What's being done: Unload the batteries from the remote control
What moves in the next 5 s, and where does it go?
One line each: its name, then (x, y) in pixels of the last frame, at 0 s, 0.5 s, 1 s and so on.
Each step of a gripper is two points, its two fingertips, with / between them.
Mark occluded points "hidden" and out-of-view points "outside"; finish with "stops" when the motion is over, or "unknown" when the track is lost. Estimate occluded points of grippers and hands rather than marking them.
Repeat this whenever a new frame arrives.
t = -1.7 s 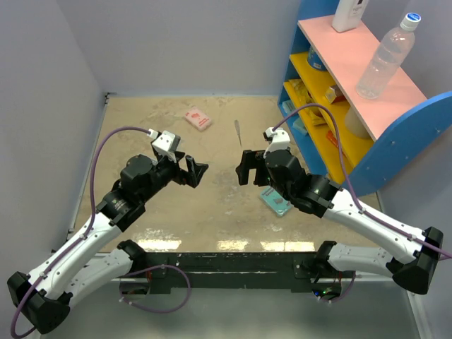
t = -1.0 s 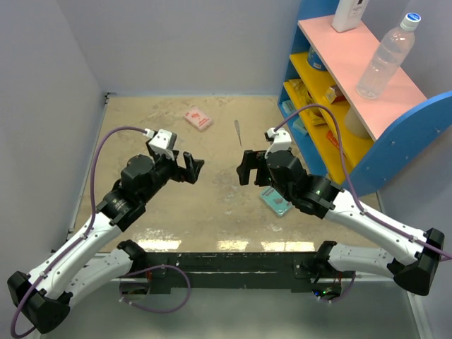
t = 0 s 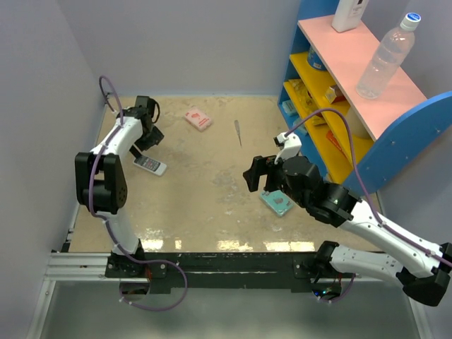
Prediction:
white remote control: (150, 165) (150, 165) (150, 166) (151, 168) (169, 168) (189, 168) (201, 174) (202, 173) (206, 174) stops
robot's left gripper: (140, 157)/(155, 145) (138, 164)/(152, 152) (137, 168)/(151, 157) (140, 169)/(150, 161) (160, 165)/(171, 158) (181, 160)/(188, 161) (199, 166)/(202, 171) (201, 164)/(203, 169) (199, 164)/(204, 169) (194, 163)/(204, 162) (198, 170)/(205, 167)
robot's right gripper: (244, 173)/(269, 167) (245, 173)/(269, 168) (242, 176)/(266, 170) (238, 181)/(261, 174) (211, 181)/(229, 170) (208, 185)/(219, 170) (205, 191)/(209, 177) (202, 192)/(204, 184) (206, 189)/(212, 182) (204, 191)/(213, 184) (204, 191)/(215, 186)

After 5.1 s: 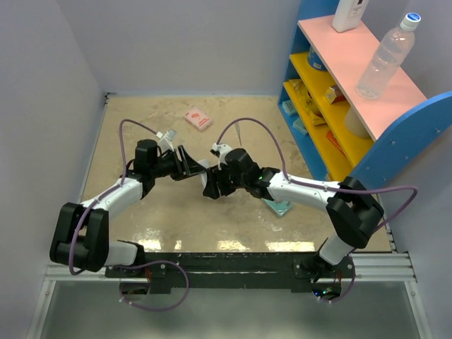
white remote control: (208, 177) (209, 180) (195, 173) (193, 170) stops
small white battery cover: hidden (216, 193) (202, 186) (201, 183) (202, 186) (202, 184) stops
robot's left gripper: (199, 172)/(205, 169) (205, 173)/(206, 172) (191, 165)/(193, 164) (187, 160)/(187, 160) stops
robot's right gripper: (205, 193)/(215, 187) (206, 195)/(217, 190) (207, 182)/(222, 178) (198, 177)/(206, 178) (200, 182)/(203, 182) (206, 194)/(208, 194) (199, 185)/(206, 186) (199, 183)/(201, 184) (201, 187)/(203, 188) (202, 189)/(205, 190) (202, 189)/(207, 190)

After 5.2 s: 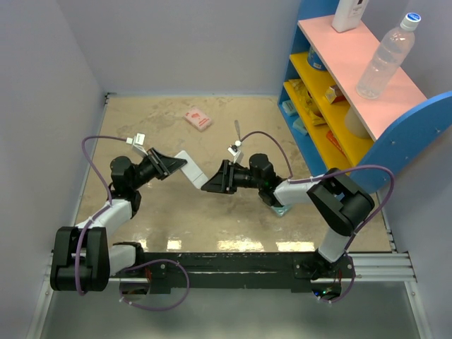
robot's right gripper: (202, 188)/(207, 189) (201, 185)/(202, 185) (201, 186)/(206, 188) (199, 181)/(201, 182) (200, 184)/(204, 185) (197, 175)/(201, 177) (199, 178)/(201, 179) (202, 183)/(203, 183) (205, 189)/(209, 190) (195, 171)/(201, 174) (197, 178)/(199, 179)

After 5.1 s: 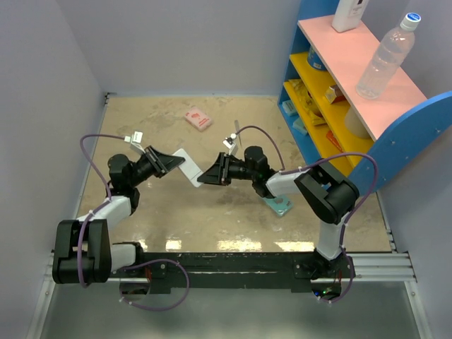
white remote control: (189, 167) (185, 164) (184, 165) (184, 166) (188, 170) (188, 169) (185, 170) (181, 172) (176, 173) (169, 181) (167, 189)
small white battery cover: (198, 180) (194, 175) (194, 177) (194, 178) (198, 183) (198, 182) (197, 186) (196, 191) (196, 195) stops
robot's left gripper: (182, 159)/(183, 158) (178, 156)/(179, 155) (178, 157)/(179, 156) (178, 157)/(179, 157) (182, 162)/(182, 161) (180, 161)/(181, 160) (177, 160)/(178, 159) (174, 165)/(175, 163) (168, 164)/(170, 162) (160, 176)/(162, 174) (156, 195)/(162, 186)
robot's right gripper: (198, 180)/(200, 181) (205, 191)/(205, 192) (194, 172)/(201, 175) (191, 176)/(195, 178) (198, 183)/(199, 184) (199, 181)/(201, 182) (201, 181)/(202, 181) (205, 179)/(206, 180) (214, 179)/(218, 179) (223, 182)/(229, 182) (231, 171)/(240, 169)

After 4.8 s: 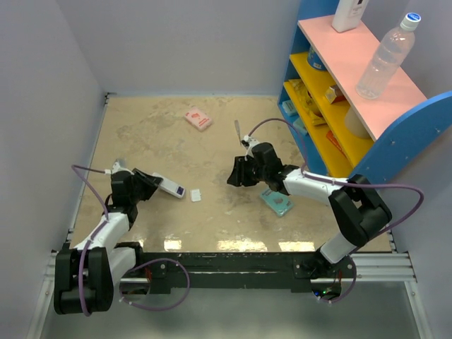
thin clear-handled screwdriver: (238, 133) (238, 133) (238, 133) (238, 133) (239, 137) (232, 165) (227, 175) (225, 173) (225, 176) (214, 171) (209, 172)
robot's left gripper: (158, 183)/(161, 179) (152, 200)/(161, 186) (155, 195)/(167, 182) (158, 184)/(171, 176) (163, 183)/(174, 176) (167, 184)/(176, 178) (166, 183)/(175, 177) (166, 183)/(175, 177) (167, 183)/(175, 178) (189, 181)/(197, 179) (204, 174)/(210, 174)
robot's right gripper: (228, 181)/(235, 180) (237, 154)/(246, 151) (236, 138)/(244, 135) (238, 133)/(244, 132) (238, 134)/(239, 134) (237, 168)/(237, 168) (225, 181)/(232, 180) (213, 166)/(220, 163) (220, 169)/(221, 169) (208, 151)/(208, 151) (207, 152)/(208, 152)

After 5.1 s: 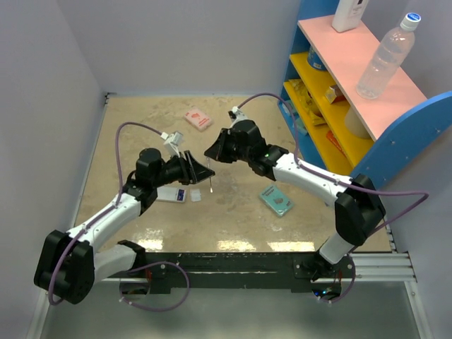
thin clear-handled screwdriver: (209, 173) (210, 172) (214, 177) (216, 182) (216, 184) (214, 180) (201, 179) (188, 178) stops
robot's left gripper: (208, 172)/(214, 172) (213, 172)/(215, 172) (219, 178)/(219, 178) (220, 185)/(220, 185) (220, 186)/(220, 187) (217, 184)/(220, 187) (162, 161)/(172, 156) (139, 191)/(148, 183) (142, 196)/(149, 188) (144, 201)/(150, 193) (145, 198)/(150, 192)
robot's right gripper: (208, 153)/(208, 153) (210, 152)/(210, 152) (221, 148)/(231, 143) (221, 170)/(226, 159) (219, 171)/(221, 164) (218, 168)/(219, 168) (198, 169)/(199, 168) (189, 172)/(191, 172) (187, 169)/(188, 169) (186, 172)/(187, 172) (186, 174)/(187, 173)

